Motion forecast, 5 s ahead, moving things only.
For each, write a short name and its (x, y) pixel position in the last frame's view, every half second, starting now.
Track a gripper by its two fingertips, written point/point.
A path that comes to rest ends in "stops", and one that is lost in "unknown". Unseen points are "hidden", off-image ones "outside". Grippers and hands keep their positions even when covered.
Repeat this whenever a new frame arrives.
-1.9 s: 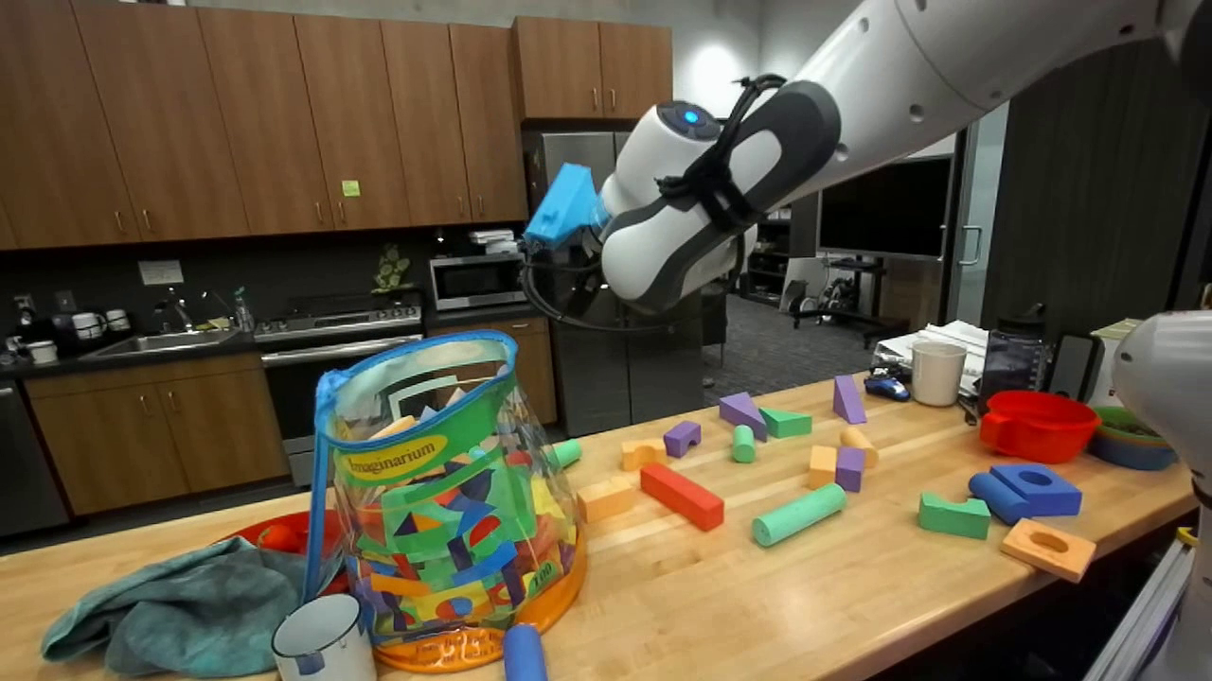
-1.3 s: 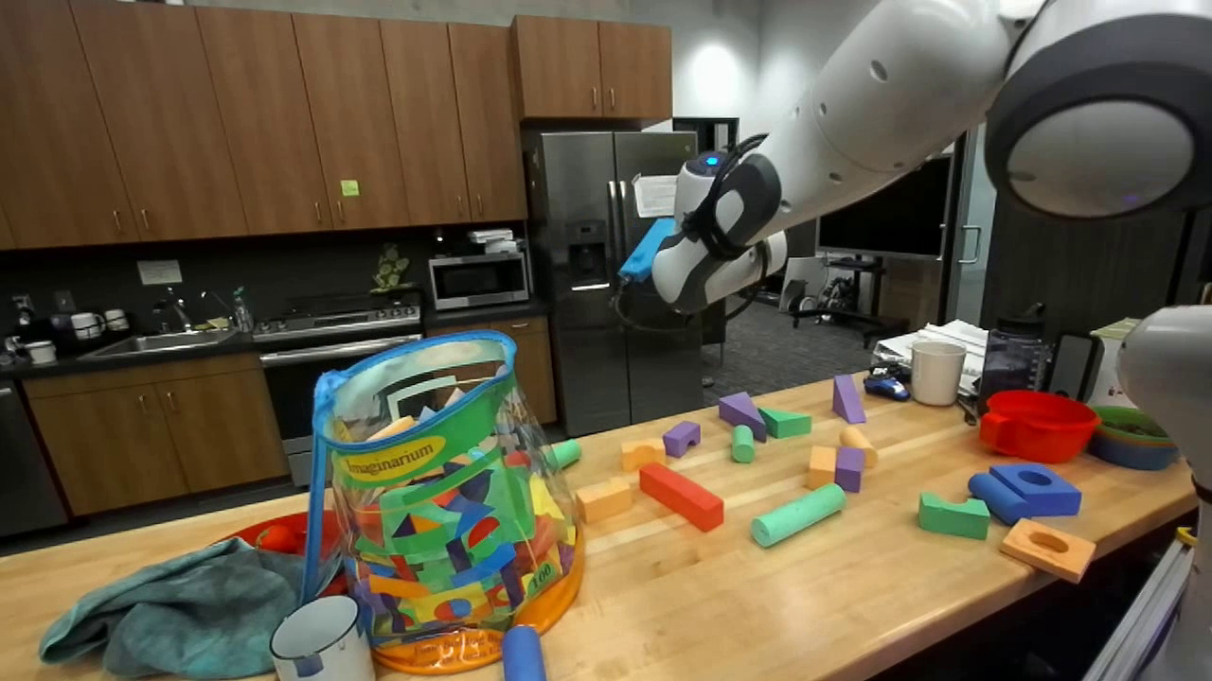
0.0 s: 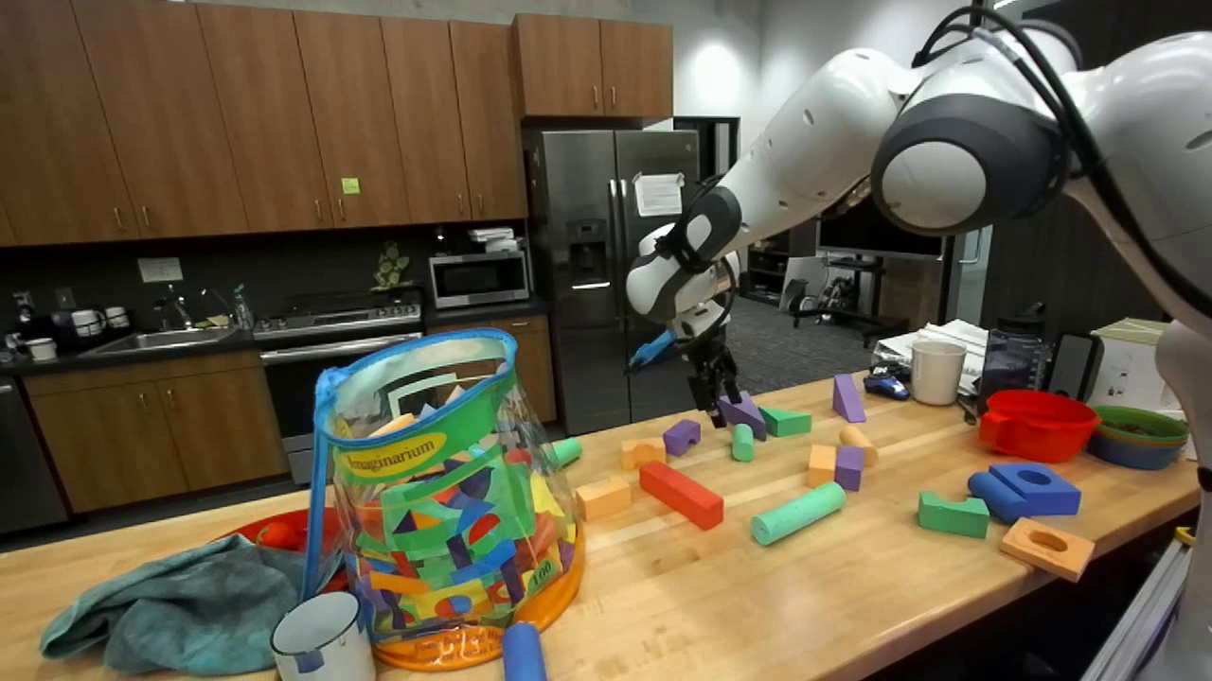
gripper: (725, 425)/(739, 402) (712, 448)/(724, 432) (715, 435)/(728, 417) (722, 413)/(738, 392) (690, 437)/(710, 416) (667, 438)/(693, 419) (659, 438)/(684, 415) (651, 451)/(657, 414) (646, 437)/(651, 400) (657, 435)/(656, 398) (662, 417)/(652, 385)

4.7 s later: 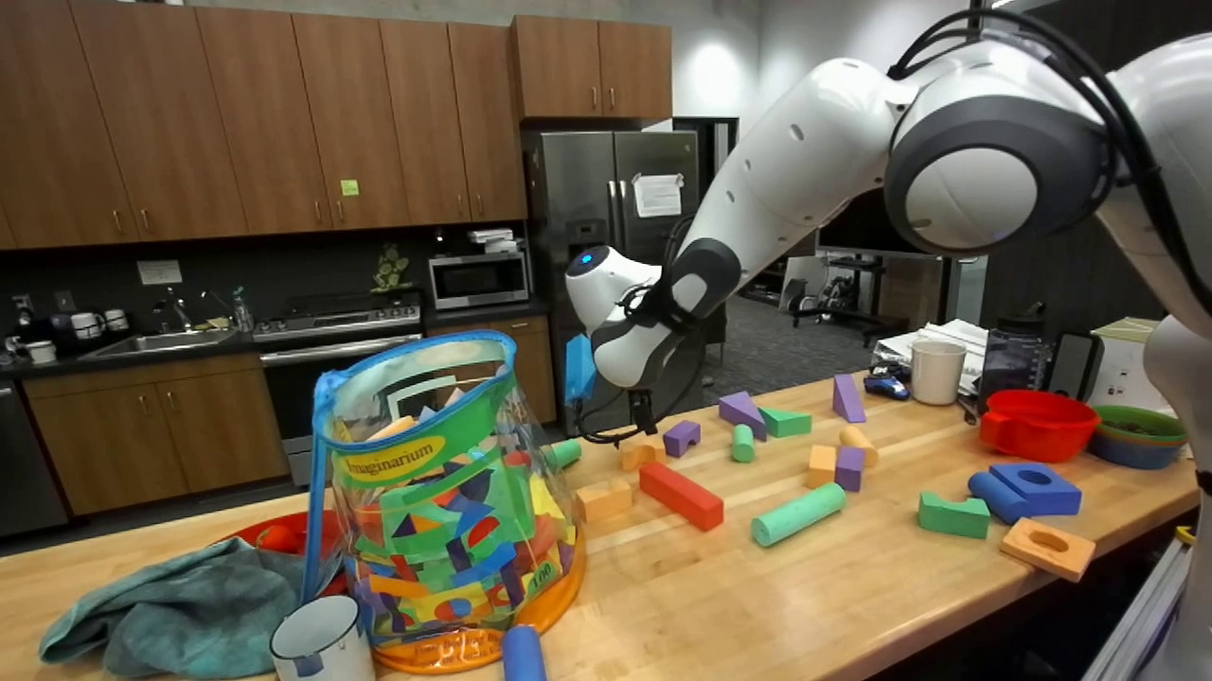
gripper: (654, 428)/(649, 392) (679, 412)/(668, 383) (679, 424)/(671, 402) (630, 446)/(631, 425) (614, 429)/(621, 402) (647, 447)/(653, 420) (648, 439)/(654, 412) (661, 410)/(667, 384) (682, 434)/(685, 409) (671, 458)/(672, 435) (661, 451)/(665, 427)

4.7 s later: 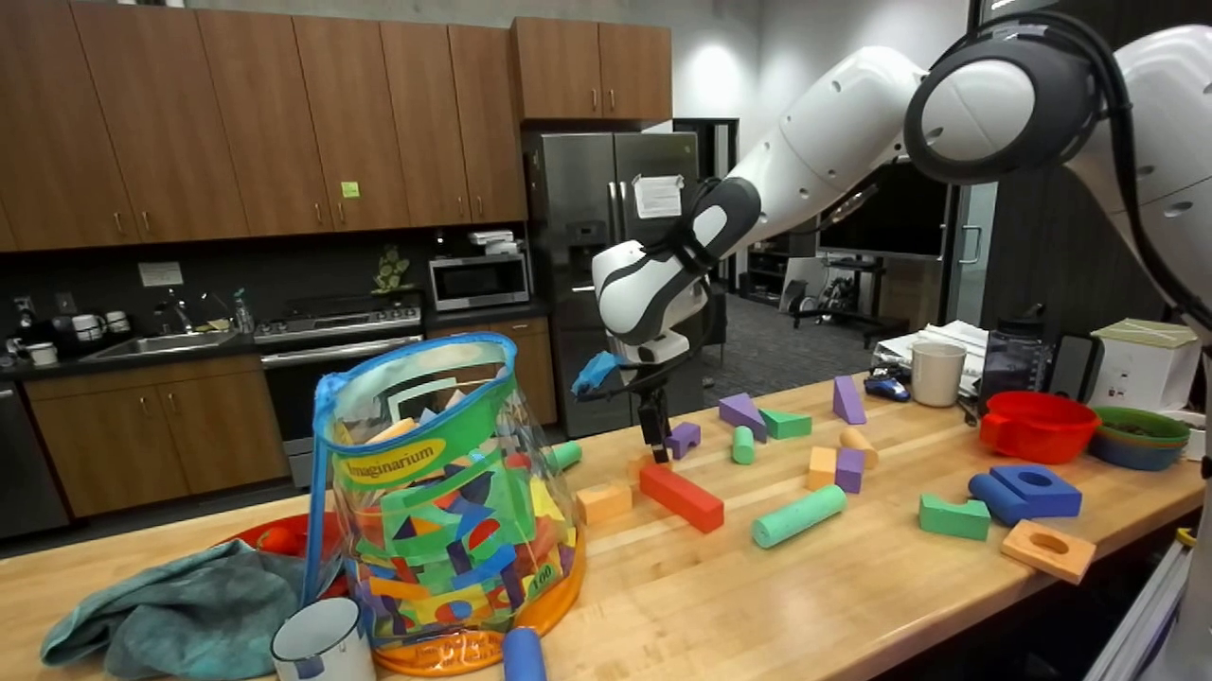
orange arch block: (650, 462) (650, 462) (650, 461) (652, 459) (664, 454) (671, 450) stops
gripper: (666, 457)/(668, 434) (659, 452)/(664, 427) (636, 456)/(646, 429) (638, 461)/(647, 429) (663, 442)/(671, 411) (670, 445)/(674, 427) (669, 445)/(672, 430) (671, 448)/(673, 433) (681, 413)/(683, 398) (689, 397)/(691, 383) (692, 451)/(696, 420)

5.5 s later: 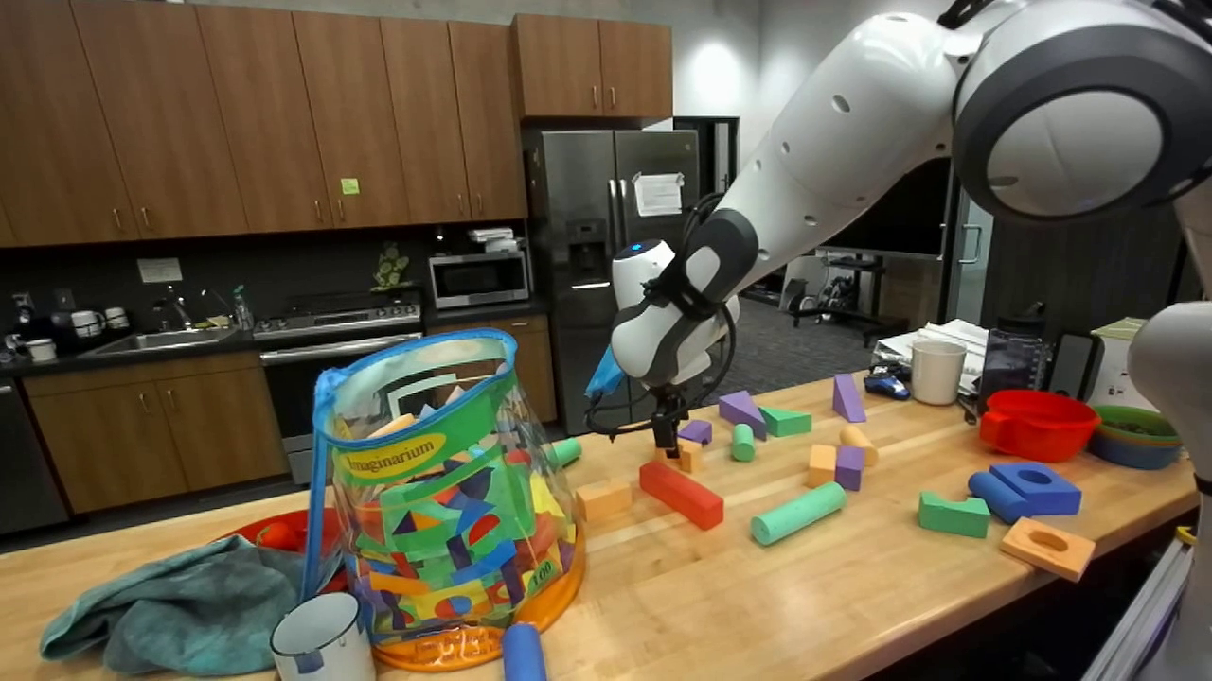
orange arch block: (678, 454) (679, 455) (680, 456) (681, 456) (686, 454) (693, 454) (699, 457) (712, 464) (731, 475) stops
gripper: (677, 454)/(685, 419) (665, 452)/(677, 417) (655, 453)/(668, 418) (656, 462)/(669, 426) (660, 456)/(668, 432) (671, 446)/(672, 444) (677, 442)/(680, 433) (690, 438)/(697, 411) (712, 455)/(718, 419) (714, 450)/(723, 417) (718, 450)/(732, 423)

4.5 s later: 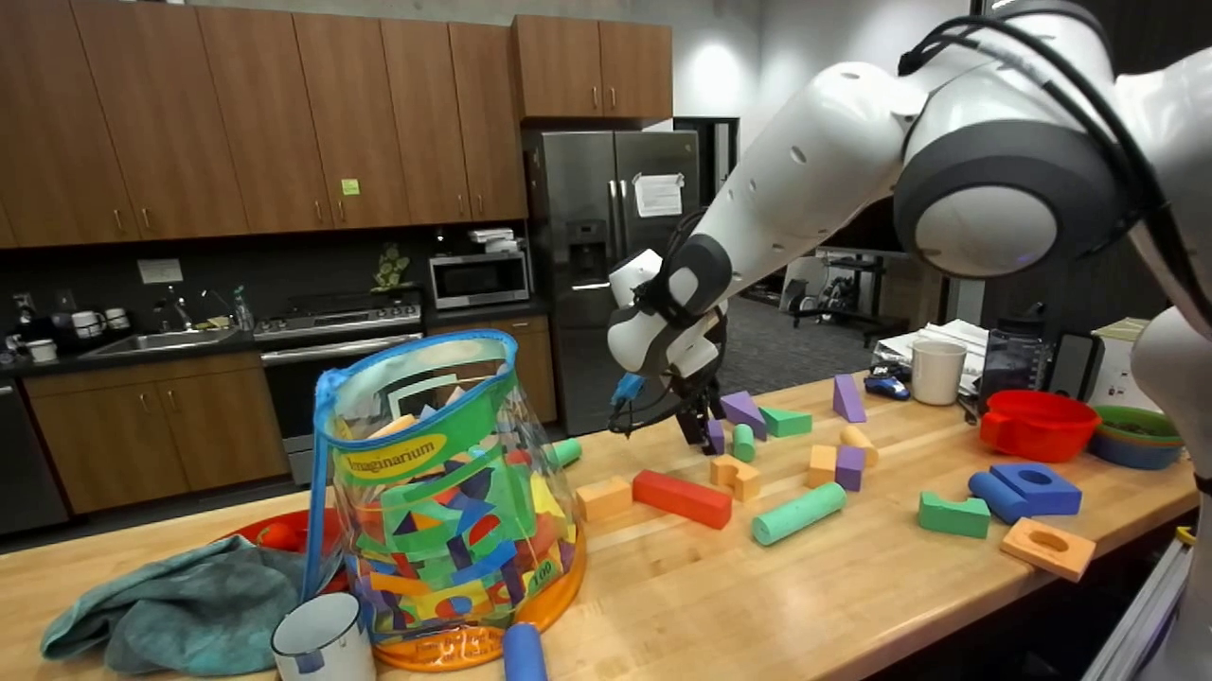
orange arch block: (735, 477) (735, 477) (735, 477) (735, 477) (737, 475) (746, 457) (747, 425) (755, 378) (746, 335) (710, 326) (657, 276)
gripper: (715, 450)/(723, 417) (718, 449)/(732, 421) (715, 473)/(734, 448) (708, 496)/(728, 470) (710, 488)/(722, 473) (725, 461)/(734, 450) (724, 433)/(731, 420) (734, 395)/(736, 380) (735, 349)/(731, 334) (693, 353)/(685, 337) (632, 292)/(628, 274)

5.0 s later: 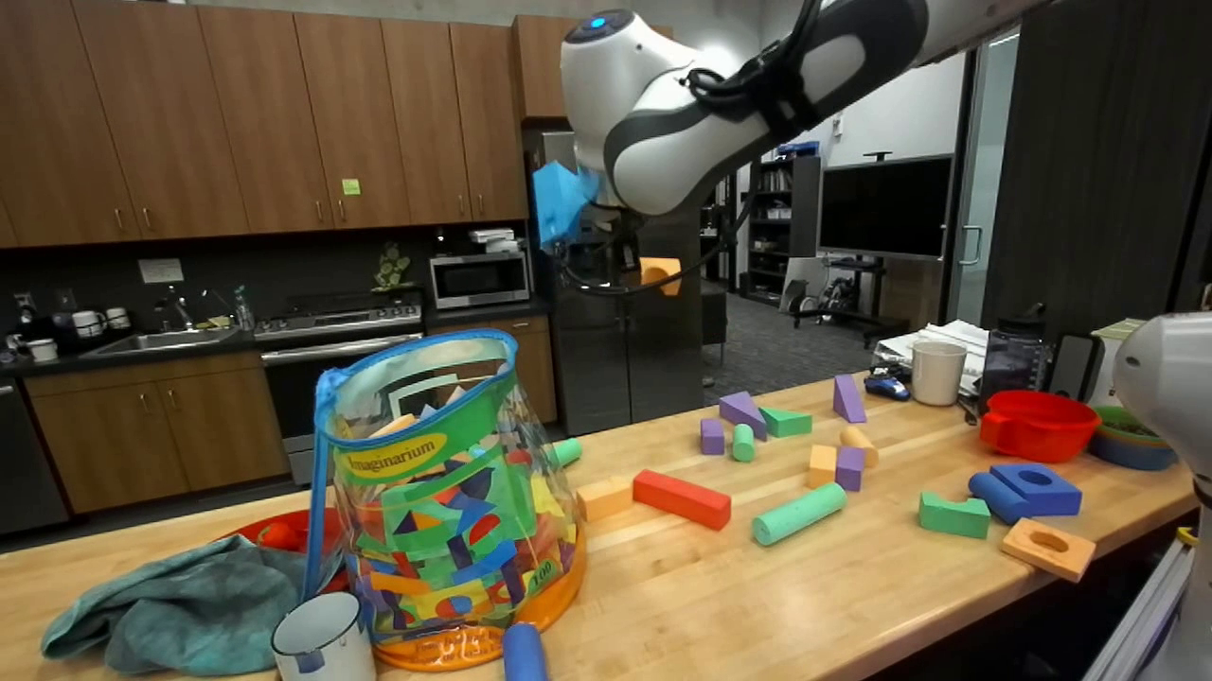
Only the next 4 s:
orange arch block: (657, 276) (610, 298) (558, 293) (514, 297) (486, 327) (483, 327) (472, 303) (425, 345) hidden
gripper: (632, 292)/(628, 274) (575, 302)/(573, 282) (531, 302)/(530, 278) (494, 306)/(493, 277) (464, 367)/(457, 332) (474, 361)/(465, 326) (438, 318)/(430, 283) (370, 358)/(356, 320) (382, 365)/(354, 295)

